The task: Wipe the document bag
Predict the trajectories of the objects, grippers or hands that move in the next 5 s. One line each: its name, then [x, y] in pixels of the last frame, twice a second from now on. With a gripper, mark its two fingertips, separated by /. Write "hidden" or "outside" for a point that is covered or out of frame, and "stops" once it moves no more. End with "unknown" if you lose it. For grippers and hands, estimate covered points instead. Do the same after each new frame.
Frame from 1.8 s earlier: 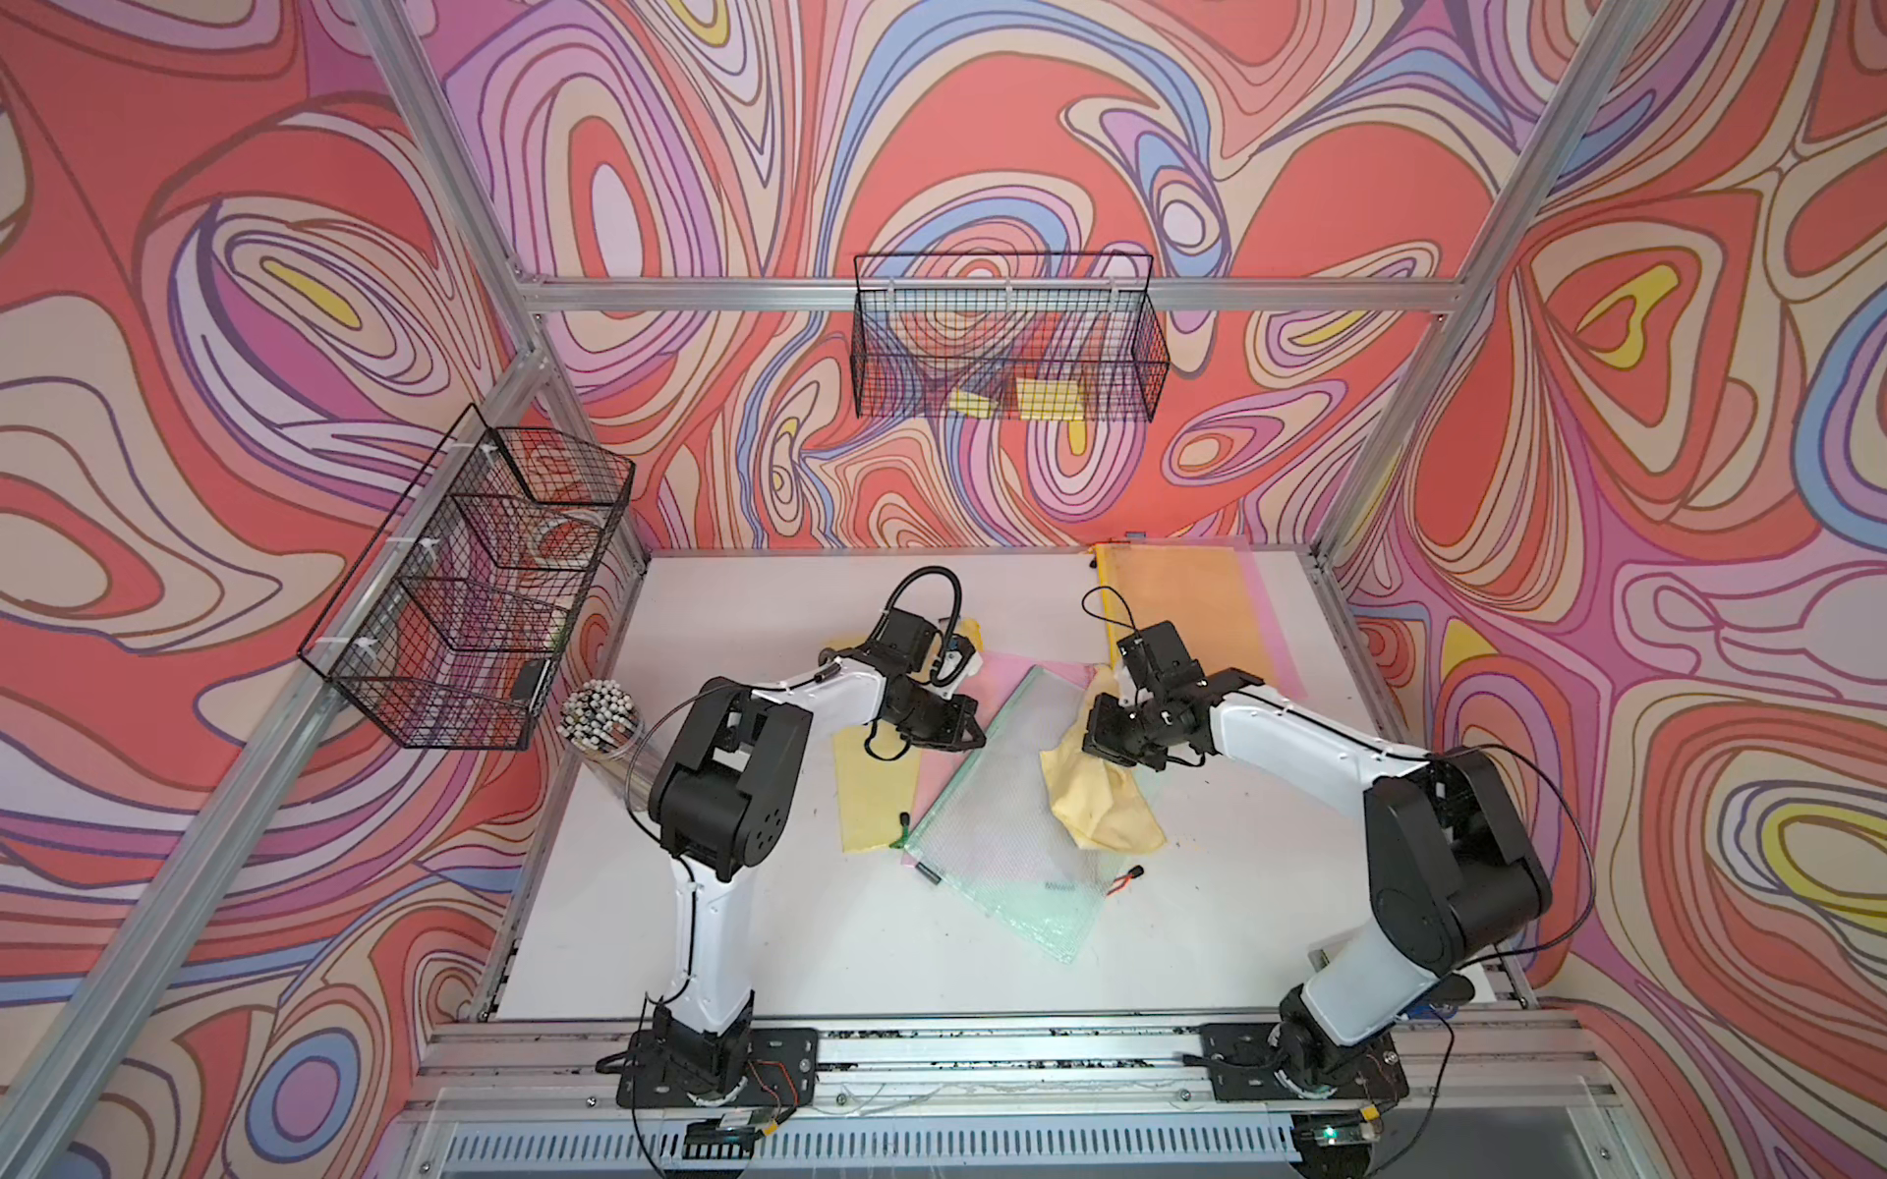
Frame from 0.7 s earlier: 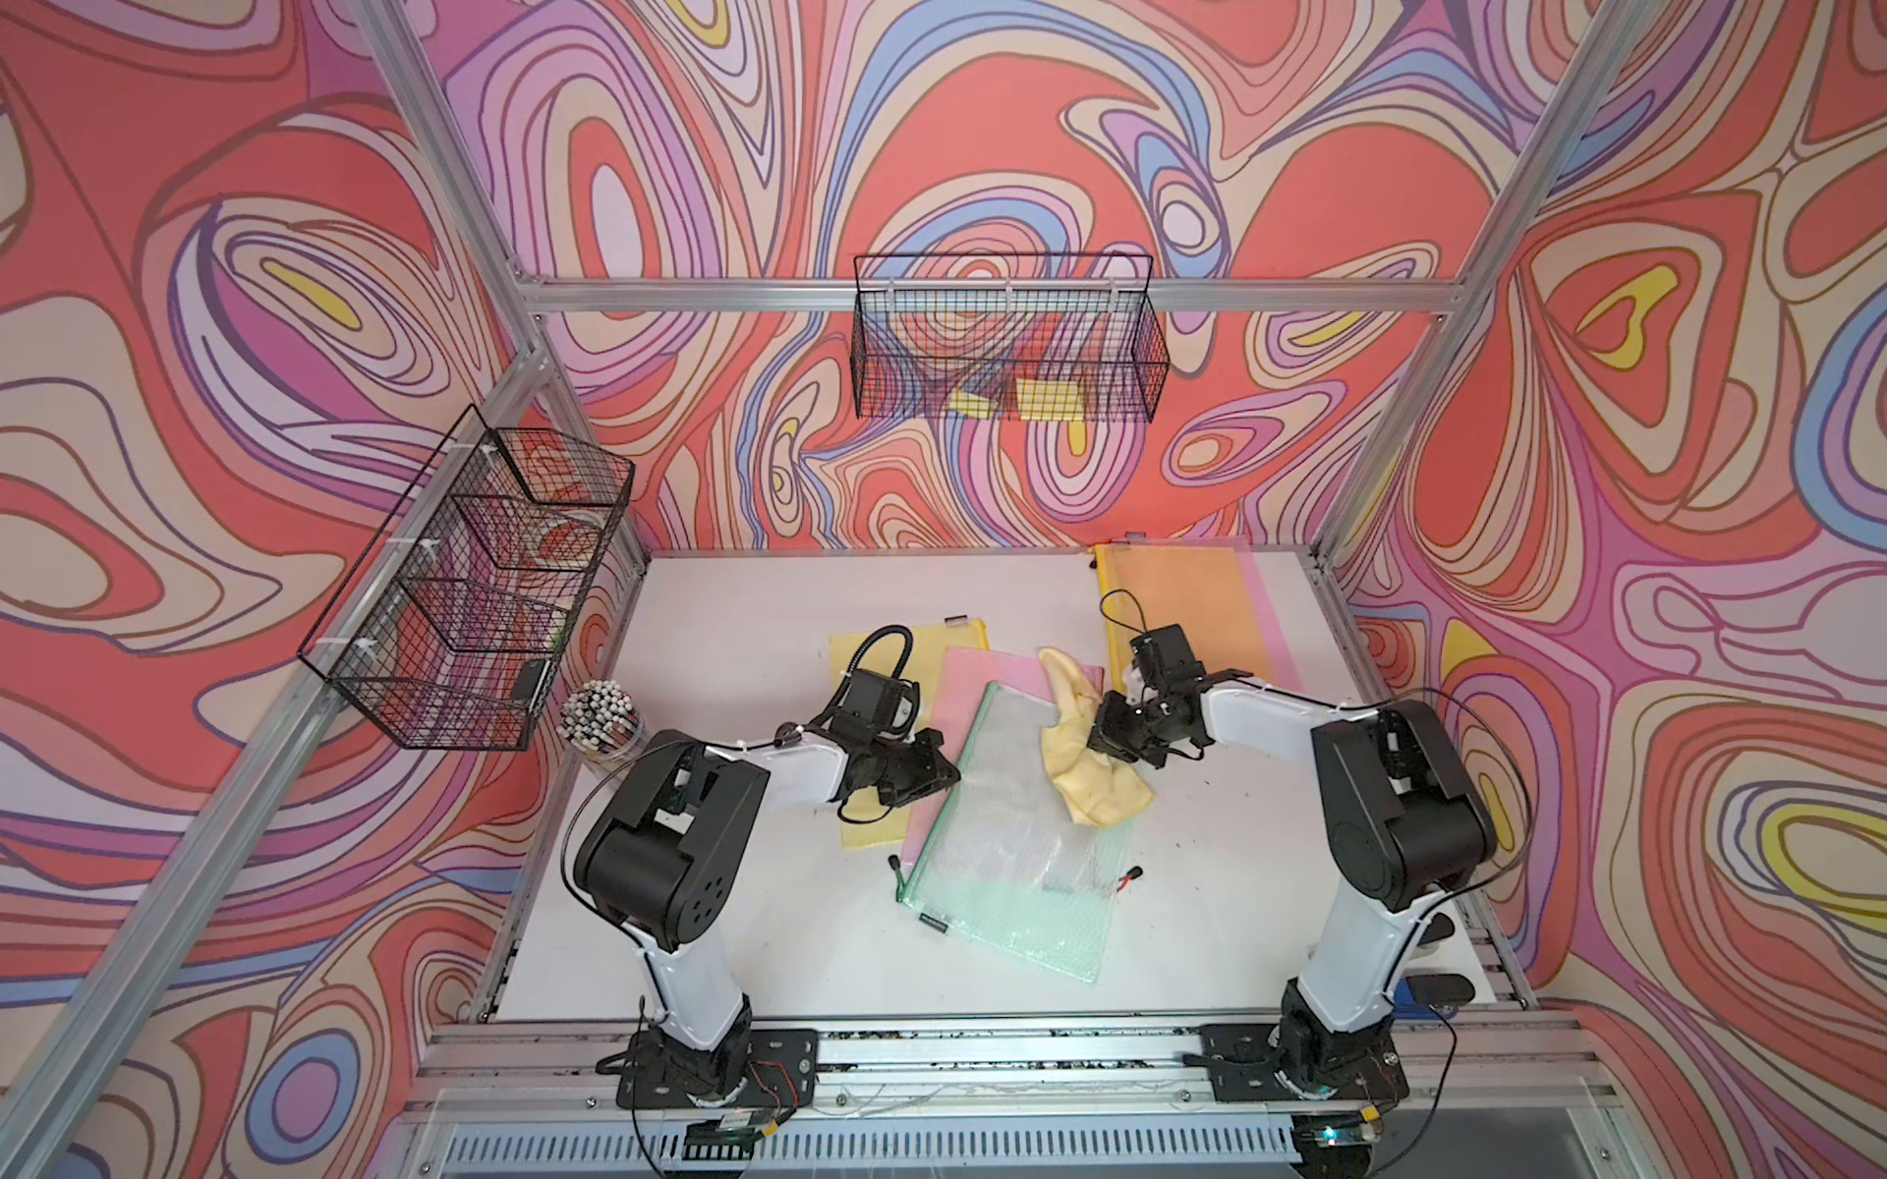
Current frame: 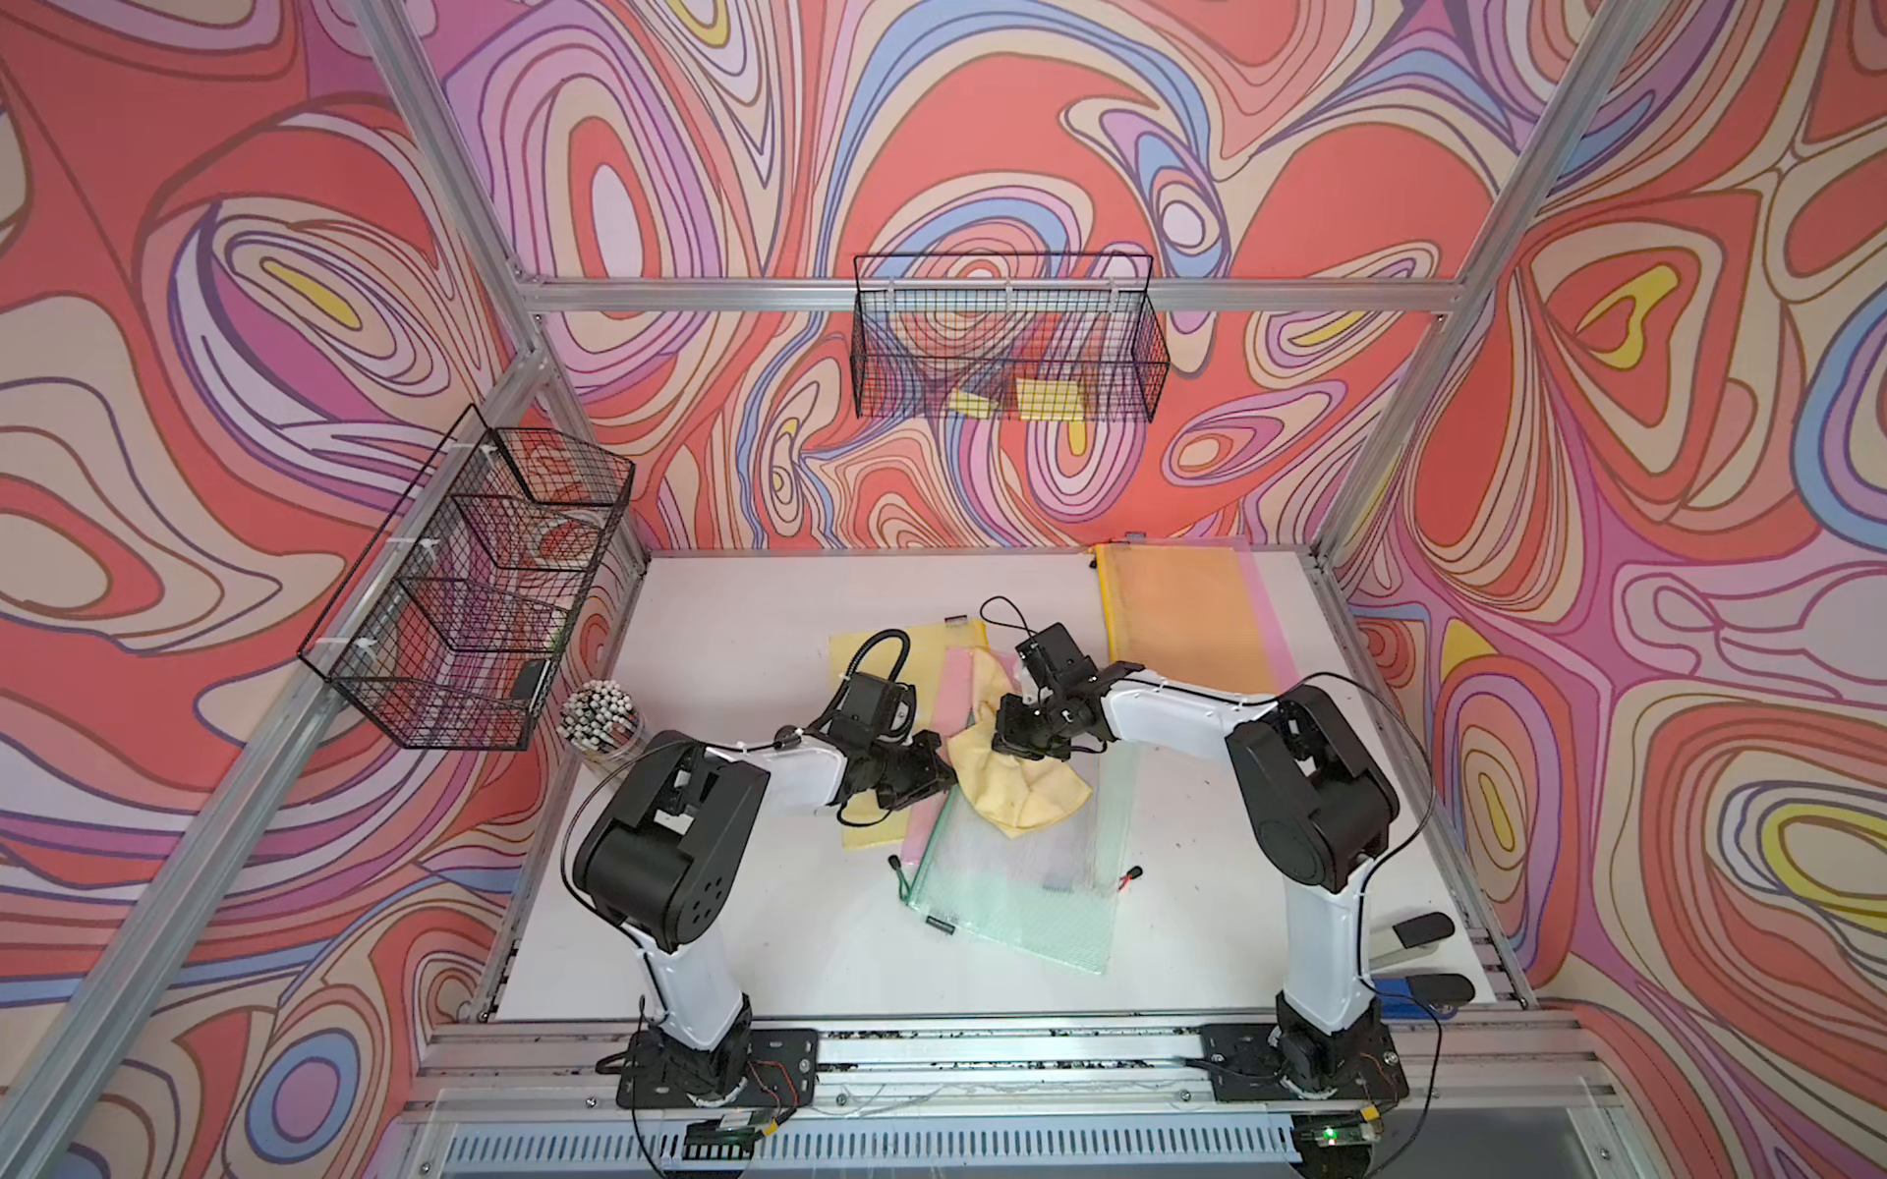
yellow cloth: [1011, 766] [1135, 778] [1013, 782] [1009, 798] [999, 817] [1050, 815] [1021, 831] [1035, 838] [1009, 823] [1016, 849] [1024, 823]
clear green document bag: [1020, 825] [1014, 822] [1010, 805] [1008, 797] [1005, 790] [1005, 788] [1004, 785] [1008, 775] [1011, 767] stops
robot's left gripper: [955, 779]/[956, 778] [954, 777]/[954, 776] [937, 769]/[938, 768] [928, 770]/[928, 770] [925, 766]/[925, 766] [923, 765]/[924, 764] [929, 753]/[930, 752] [930, 748]/[930, 747] [927, 747]/[927, 746] stops
robot's right gripper: [997, 745]/[997, 745] [1123, 752]/[1123, 752] [975, 762]/[975, 762] [1076, 767]/[1076, 767] [957, 791]/[957, 791] [1064, 787]/[1064, 787] [958, 800]/[958, 800] [994, 810]/[994, 810] [1030, 794]/[1030, 794] [967, 836]/[967, 836] [1104, 808]/[1104, 808]

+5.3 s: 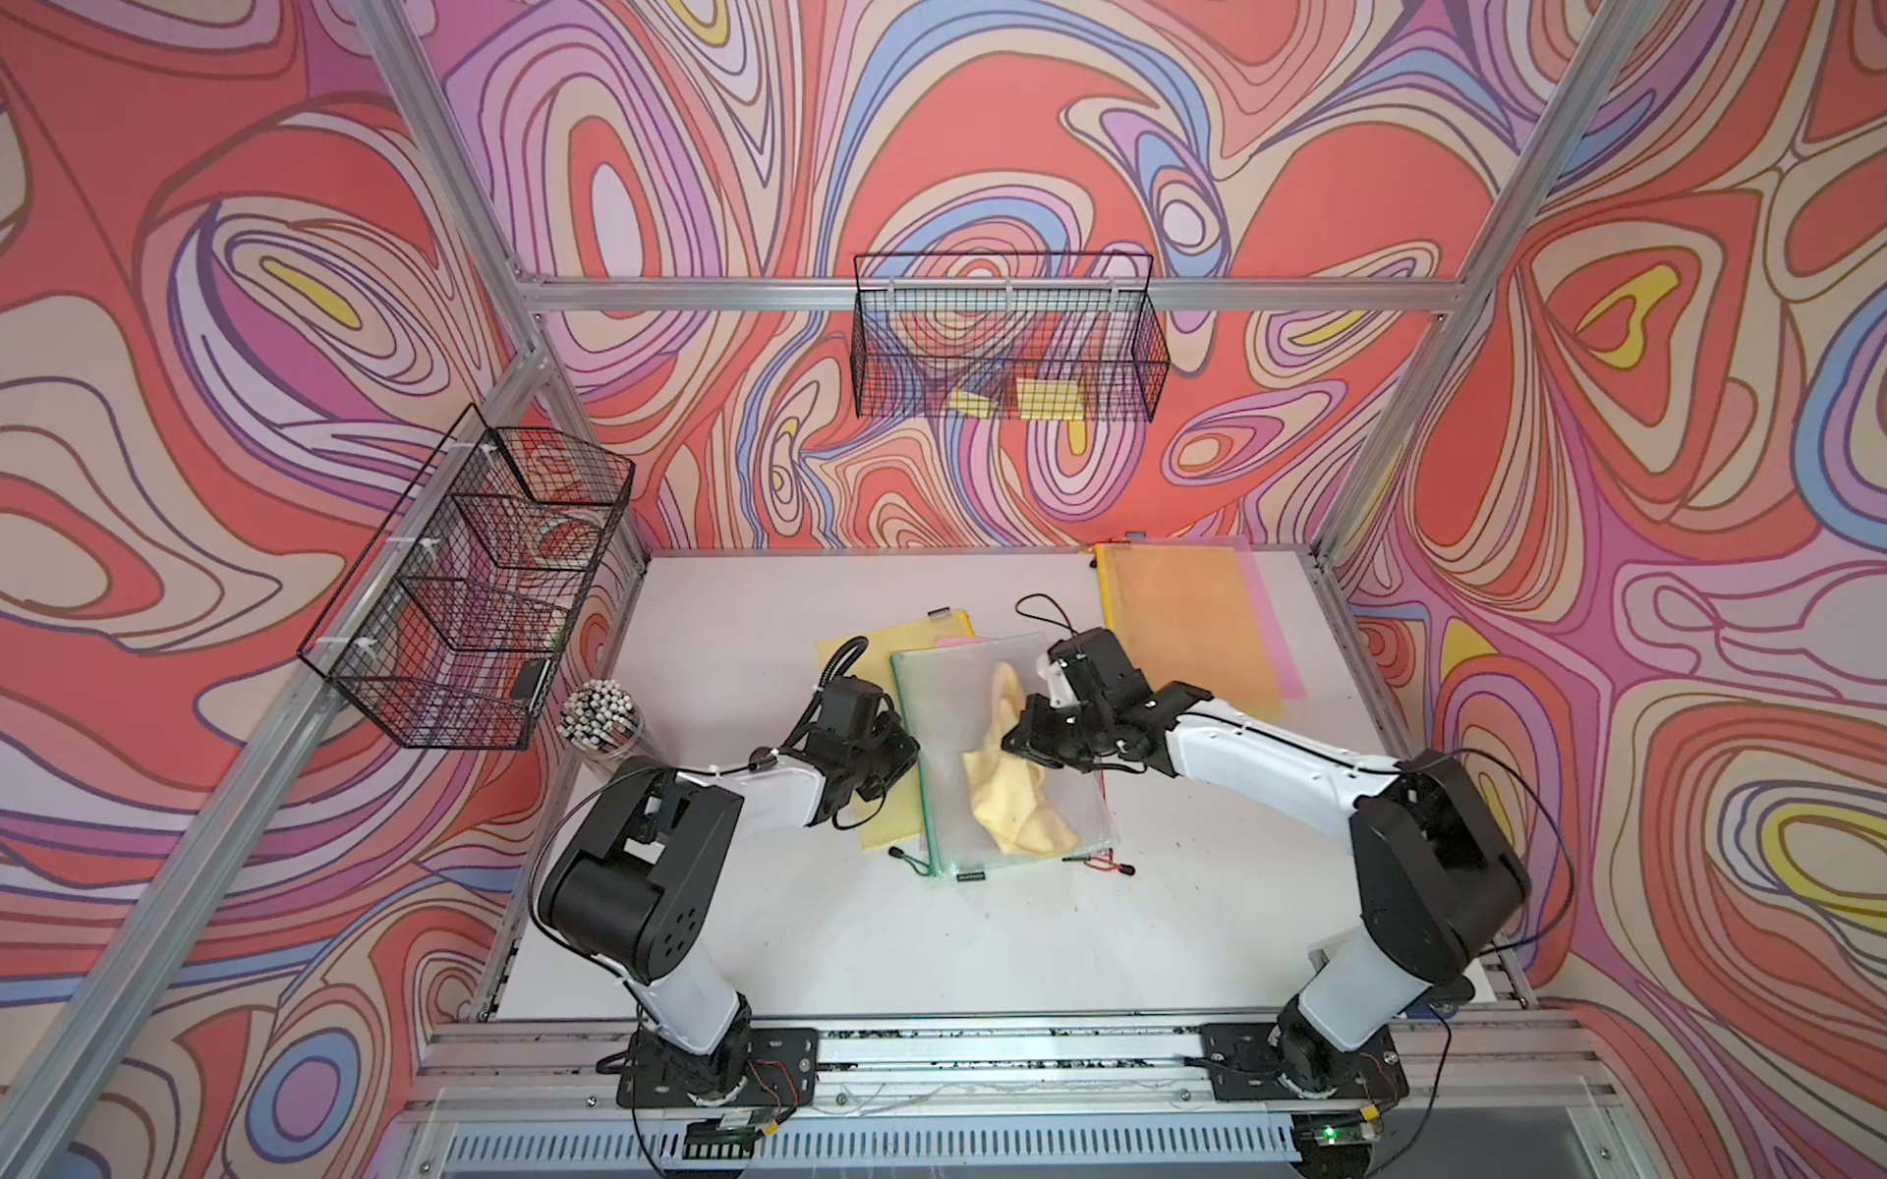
yellow cloth: [1014, 787] [983, 784] [1020, 766] [1001, 772] [1126, 764] [1237, 737] [1250, 762] [1206, 761] [1141, 773] [1109, 785] [1105, 786]
clear green document bag: [1000, 755] [1000, 757] [1000, 755] [1000, 752] [1019, 713] [1118, 636] [1196, 620] [1174, 620] stops
robot's left gripper: [916, 747]/[916, 746] [918, 748]/[919, 747] [919, 747]/[920, 747] [920, 750]/[921, 750] [952, 653]/[953, 653] [1142, 596]/[1143, 596] [1141, 581]/[1142, 580] [1075, 578]/[1115, 557] [965, 595]/[1023, 585] [903, 717]/[952, 705] [919, 739]/[957, 727]
robot's right gripper: [1006, 744]/[1006, 744] [1010, 764]/[1010, 764] [999, 724]/[999, 724] [1007, 749]/[1007, 749] [1119, 720]/[1119, 720] [1273, 710]/[1273, 710] [1275, 747]/[1275, 747] [1233, 743]/[1233, 743] [1137, 743]/[1137, 743] [1108, 752]/[1108, 752] [1101, 761]/[1101, 761]

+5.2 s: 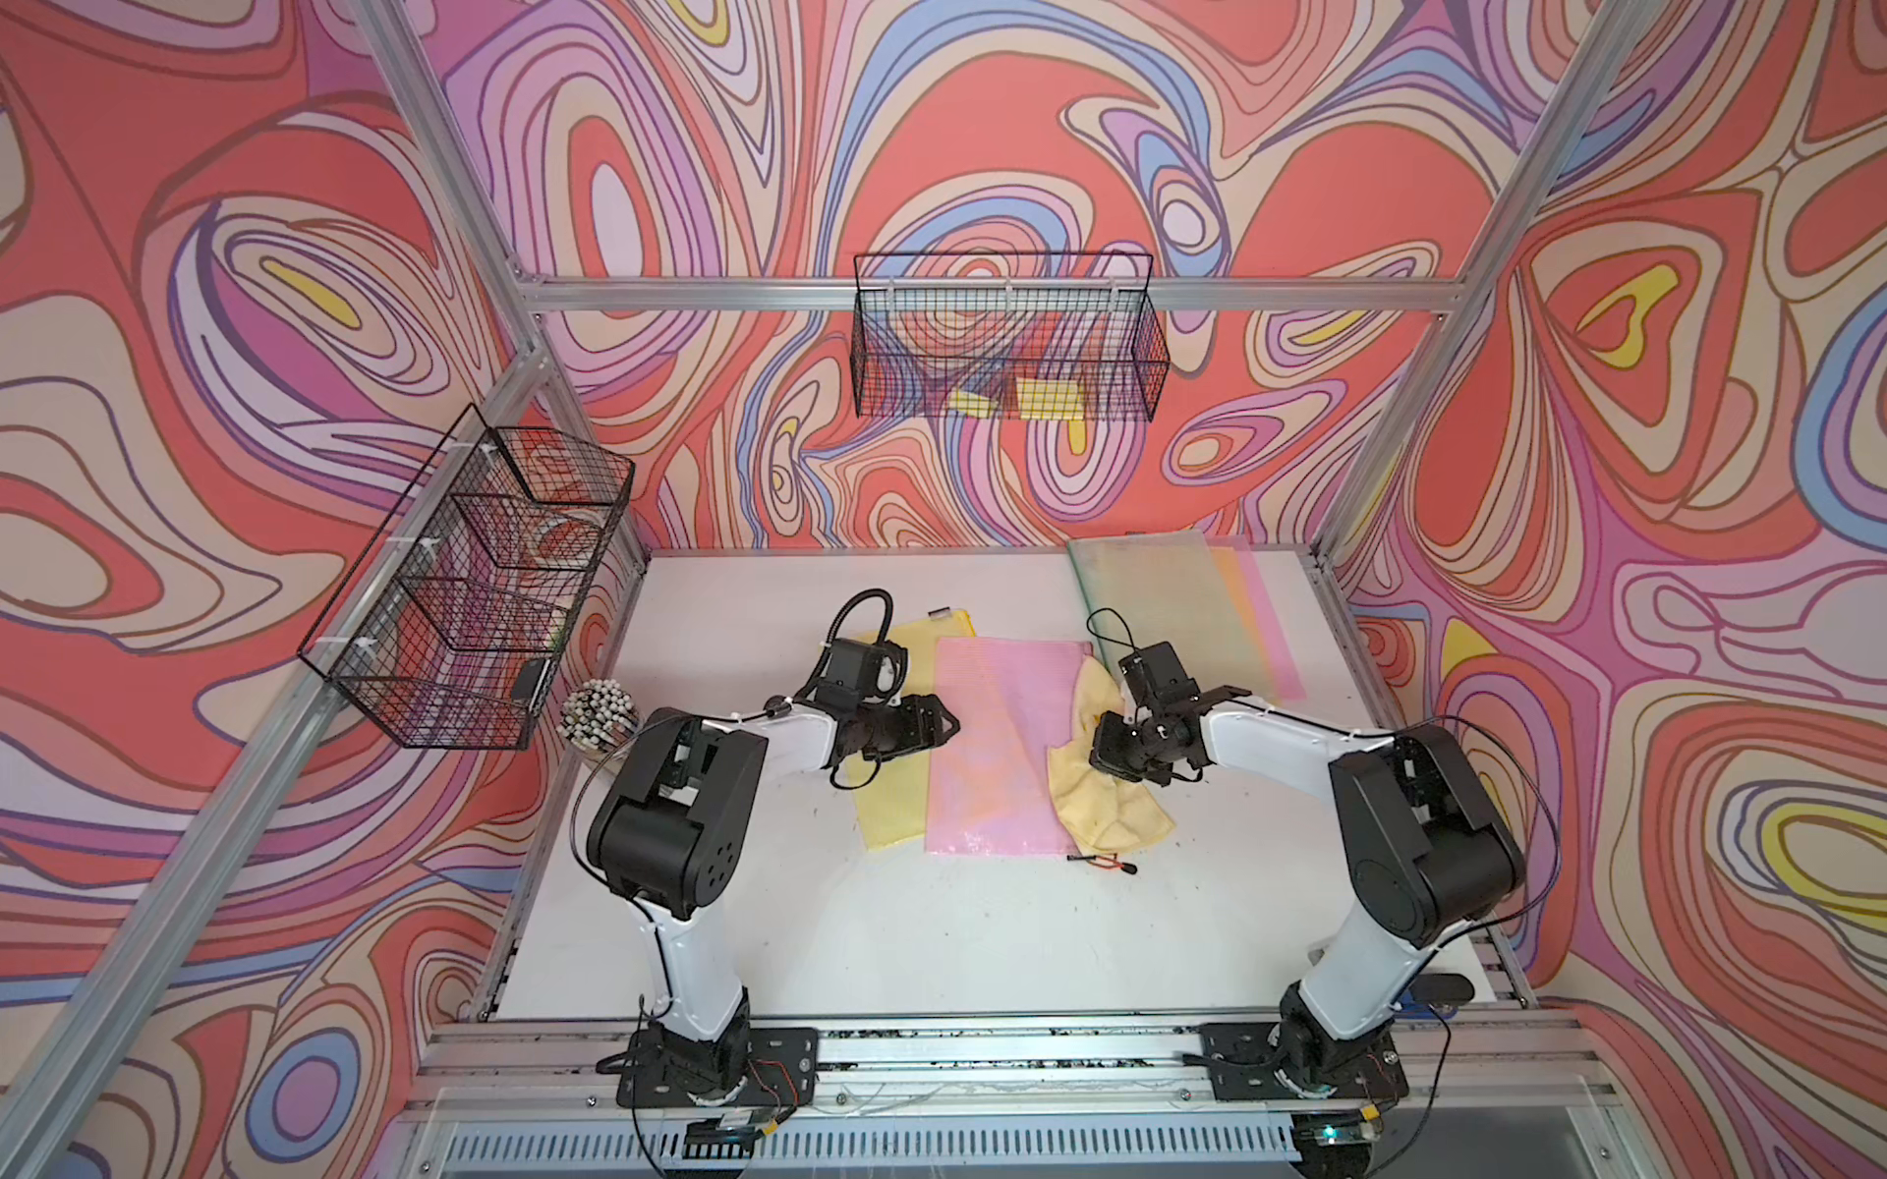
yellow cloth: [1103, 787] [1103, 787] [1103, 787] [1102, 787] [1097, 787] [1084, 782] [1022, 749] [1037, 729] [1053, 715] [974, 714] [1050, 722]
yellow document bag: [917, 728] [926, 732] [936, 736] [938, 737] [938, 737] [938, 737] [938, 737] [943, 735] stops
robot's left gripper: [923, 739]/[960, 728] [935, 738]/[965, 729] [949, 748]/[974, 737] [964, 746]/[984, 734] [955, 777]/[974, 765] [956, 772]/[957, 771] [947, 788]/[948, 787] stops
robot's right gripper: [1097, 764]/[1097, 764] [1095, 764]/[1095, 764] [1089, 767]/[1089, 767] [1084, 765]/[1084, 765] [1083, 765]/[1083, 765] [1080, 765]/[1080, 765] [989, 697]/[989, 697] [949, 715]/[949, 715] [1069, 708]/[1069, 708] [925, 694]/[925, 694] [1050, 709]/[1050, 709]

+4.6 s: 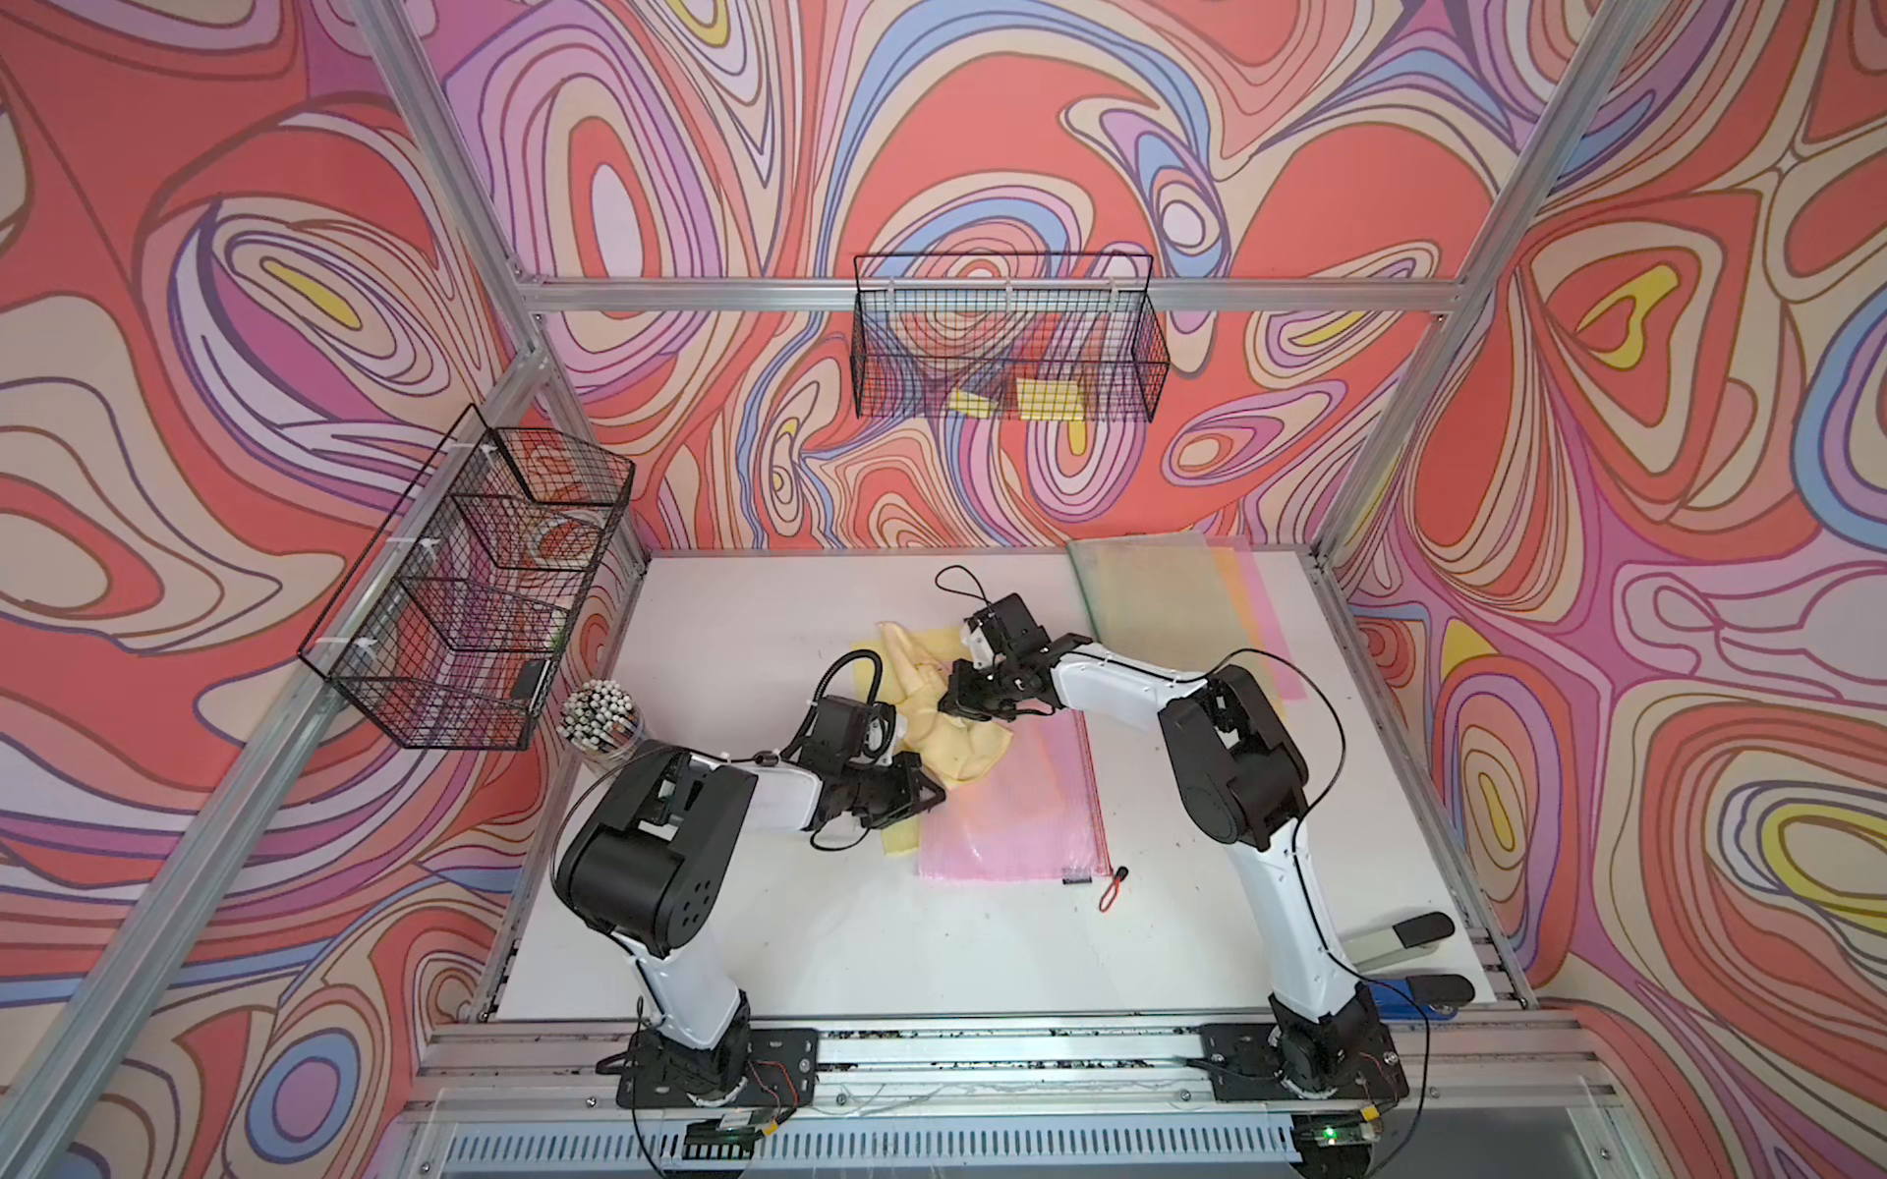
yellow cloth: [943, 713] [1088, 725] [987, 761] [1060, 754] [997, 781] [1037, 788] [1019, 807] [1031, 821] [1047, 831] [953, 864] [1084, 831]
pink document bag: [1005, 766] [1005, 772] [1013, 759] [1014, 758] [1014, 758] [1014, 757] [1015, 754] [1010, 745] [999, 738] [996, 733] [979, 721]
robot's right gripper: [943, 706]/[943, 706] [1086, 712]/[1086, 712] [943, 741]/[943, 741] [1046, 741]/[1046, 741] [950, 767]/[950, 767] [1042, 770]/[1042, 770] [984, 791]/[984, 791] [1003, 803]/[1003, 803] [1049, 791]/[1049, 791] [919, 830]/[919, 830] [1076, 803]/[1076, 803]

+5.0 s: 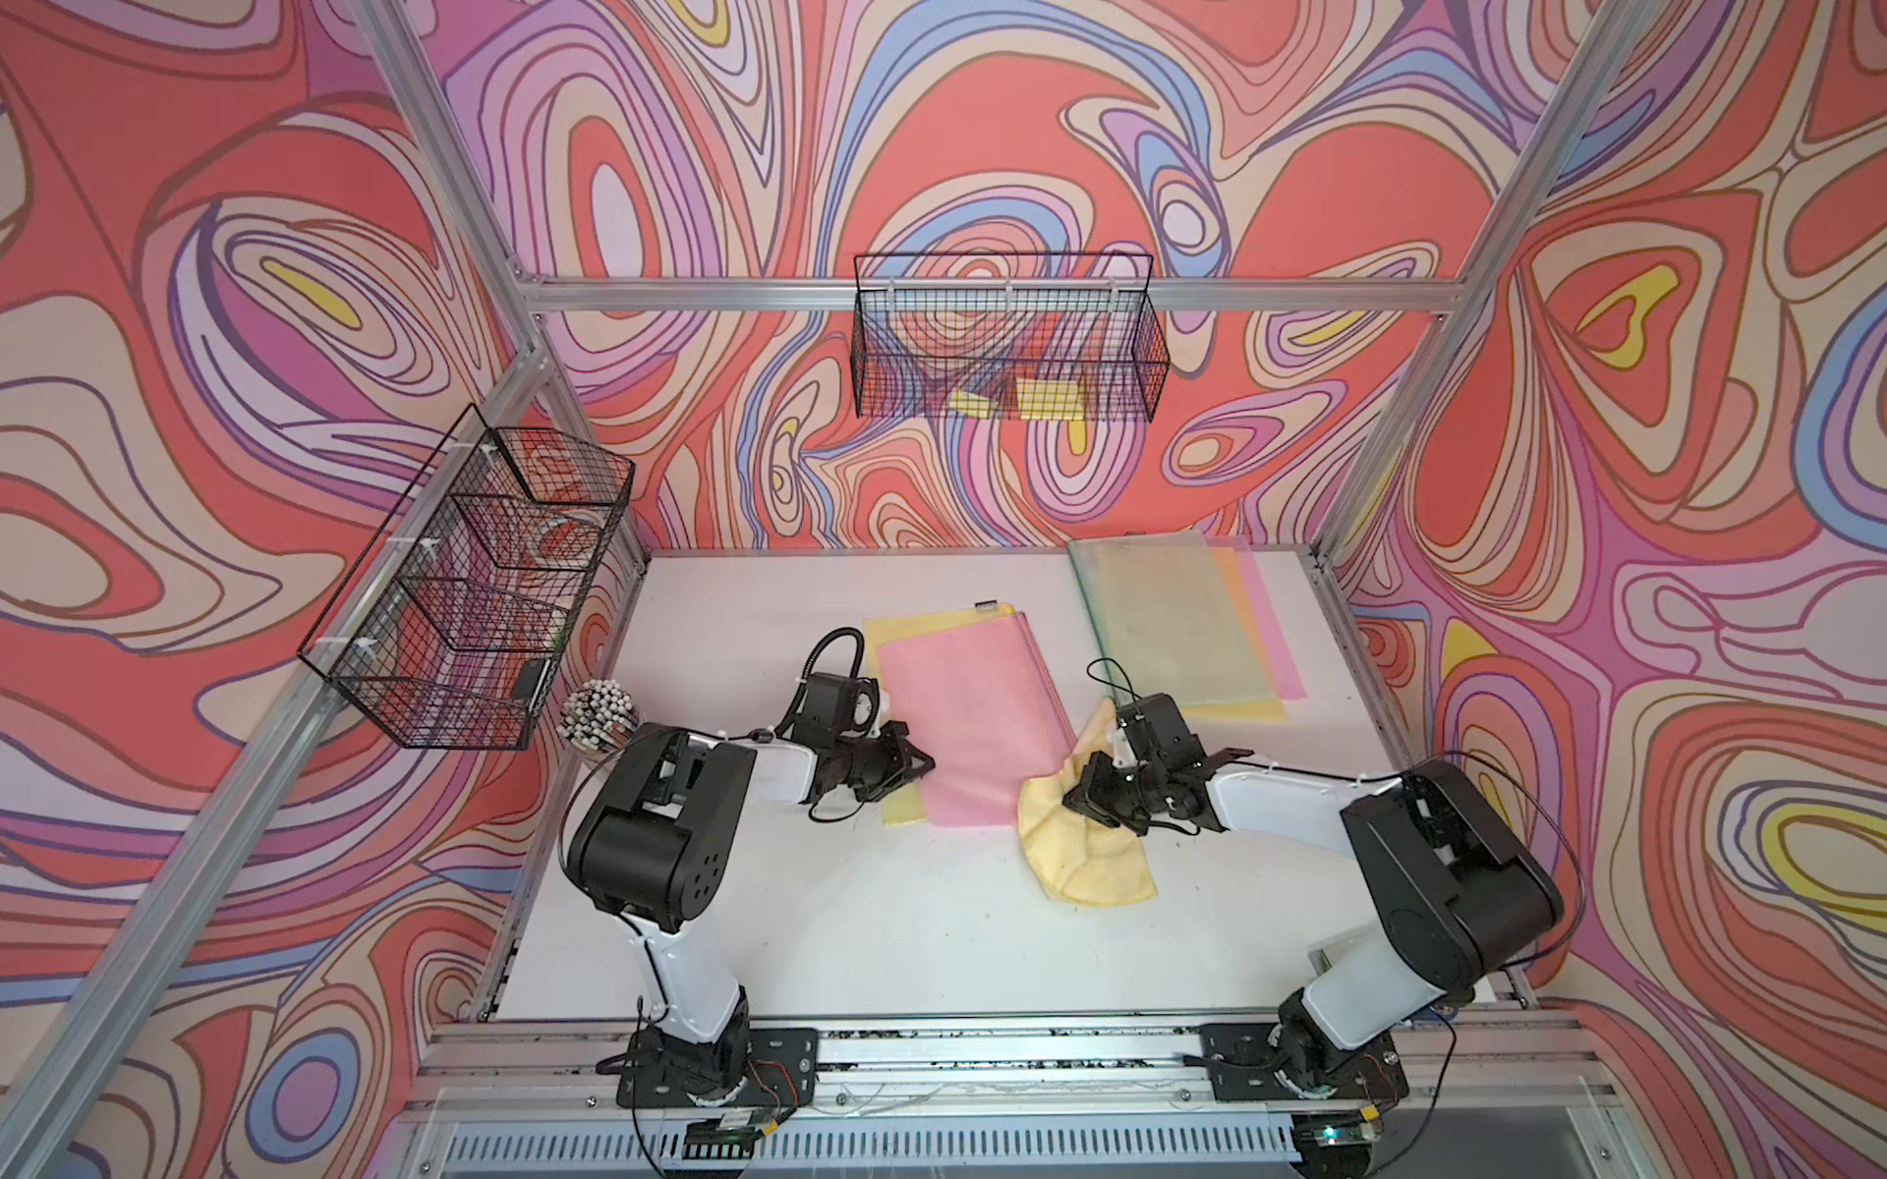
yellow cloth: [1082, 831] [1117, 822] [1123, 822] [1126, 822] [1128, 822] [1129, 753] [1105, 725] [1097, 740] stops
pink document bag: [985, 722] [896, 707] [790, 707] [858, 722] [946, 731] [987, 729] stops
robot's left gripper: [932, 765]/[932, 764] [857, 716]/[858, 716] [820, 649]/[821, 649] [894, 656]/[895, 656] [1018, 696]/[1019, 696] [1029, 723]/[1076, 727] [918, 716]/[953, 698] [930, 760]/[954, 738] [930, 779]/[953, 758] [945, 778]/[963, 763] [954, 775]/[961, 770]
robot's right gripper: [1067, 803]/[1067, 803] [1108, 796]/[1108, 796] [1111, 798]/[1111, 798] [1118, 792]/[1118, 792] [1124, 792]/[1124, 792] [1139, 746]/[1139, 746] [1105, 688]/[1105, 688] [1094, 710]/[1094, 710] [1088, 716]/[1088, 716] stops

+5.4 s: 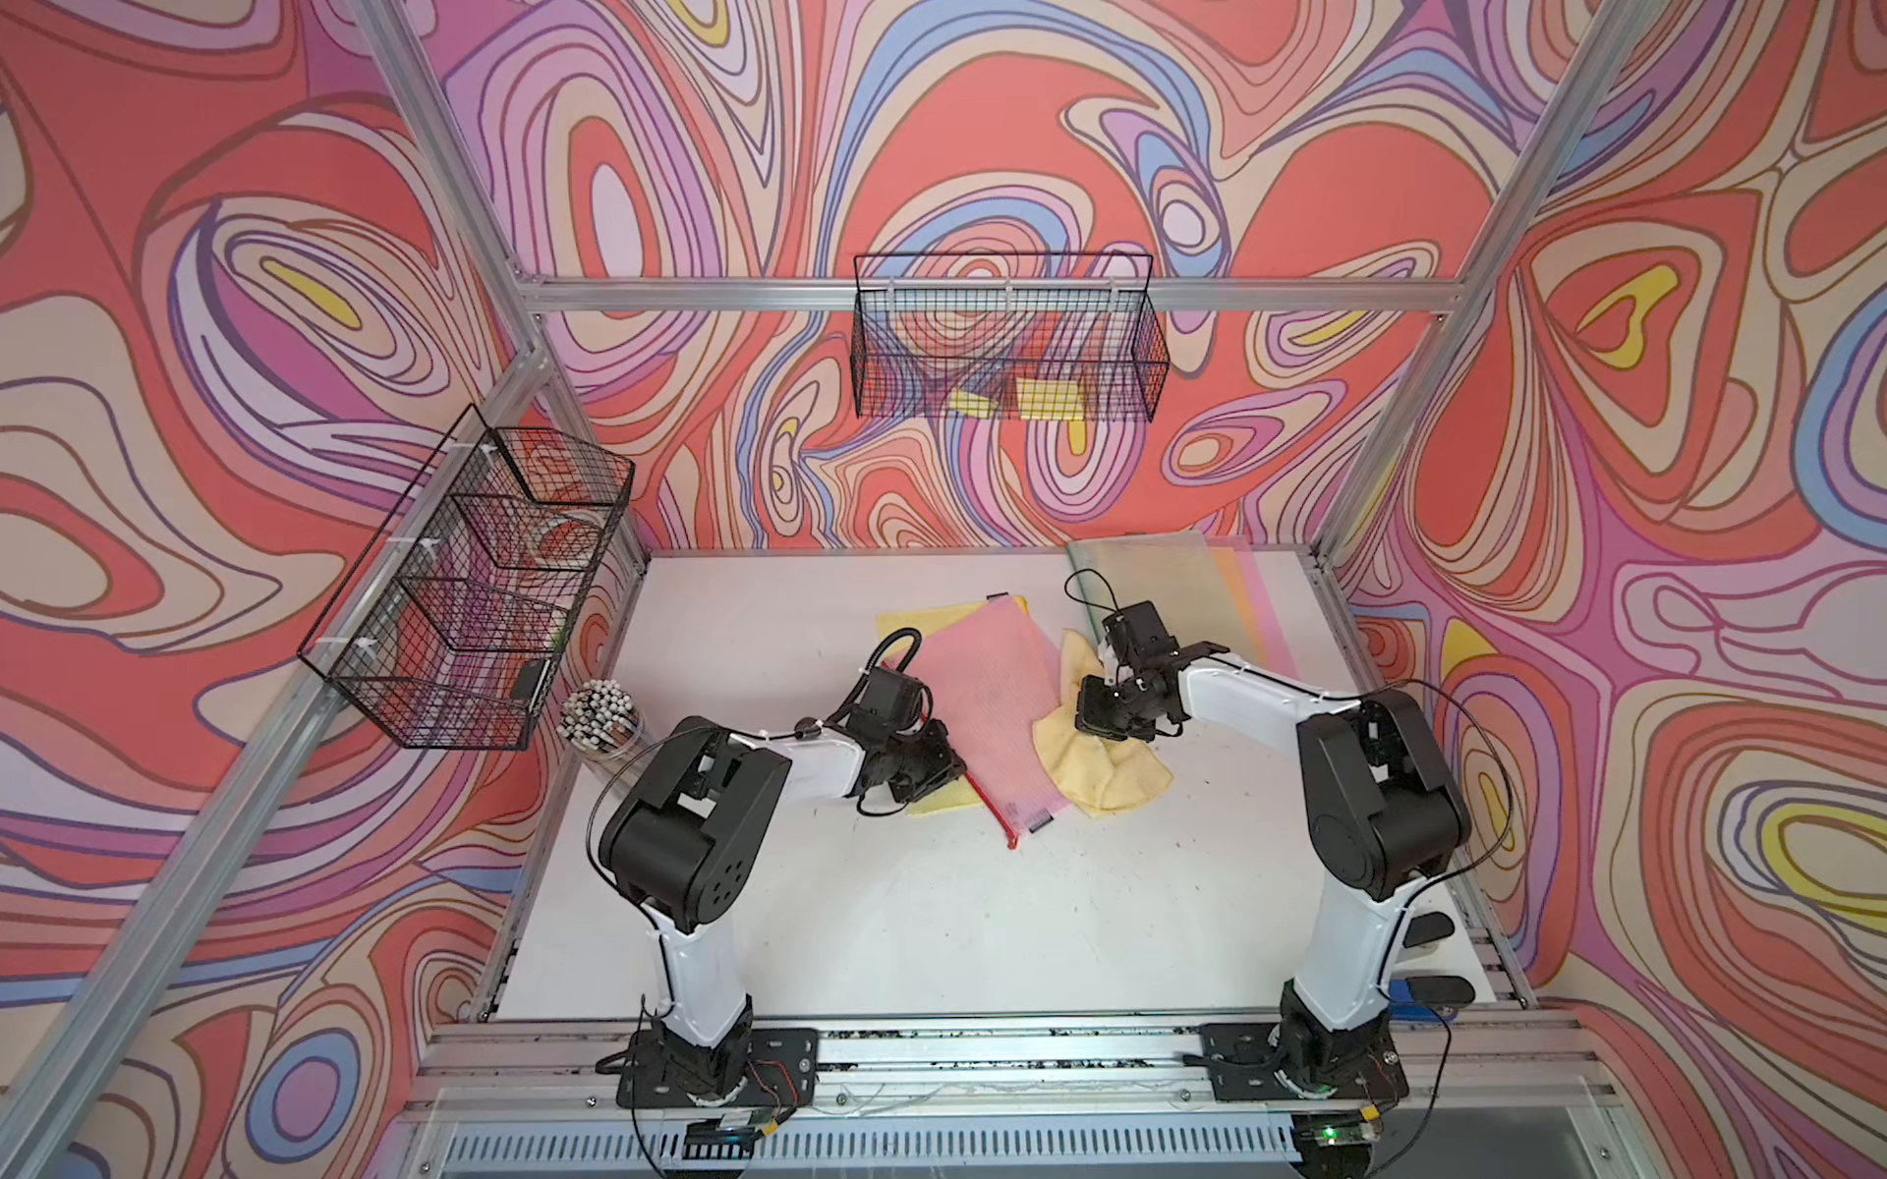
yellow cloth: [1094, 752] [1056, 742] [1007, 763] [1039, 774] [981, 772] [979, 759] [976, 746] [1039, 723] [1022, 709] [1000, 696] [1047, 681]
pink document bag: [1000, 716] [1023, 735] [1027, 761] stops
robot's left gripper: [962, 771]/[966, 768] [965, 779]/[966, 779] [948, 803]/[948, 803] stops
robot's right gripper: [1082, 726]/[1082, 726] [1063, 717]/[1063, 717] [998, 737]/[998, 737] [1049, 769]/[1049, 769] [935, 764]/[935, 764] [1047, 748]/[1047, 748] [957, 729]/[957, 729] [1029, 712]/[1029, 712] [956, 712]/[956, 712] [997, 684]/[997, 684] [937, 684]/[937, 684]

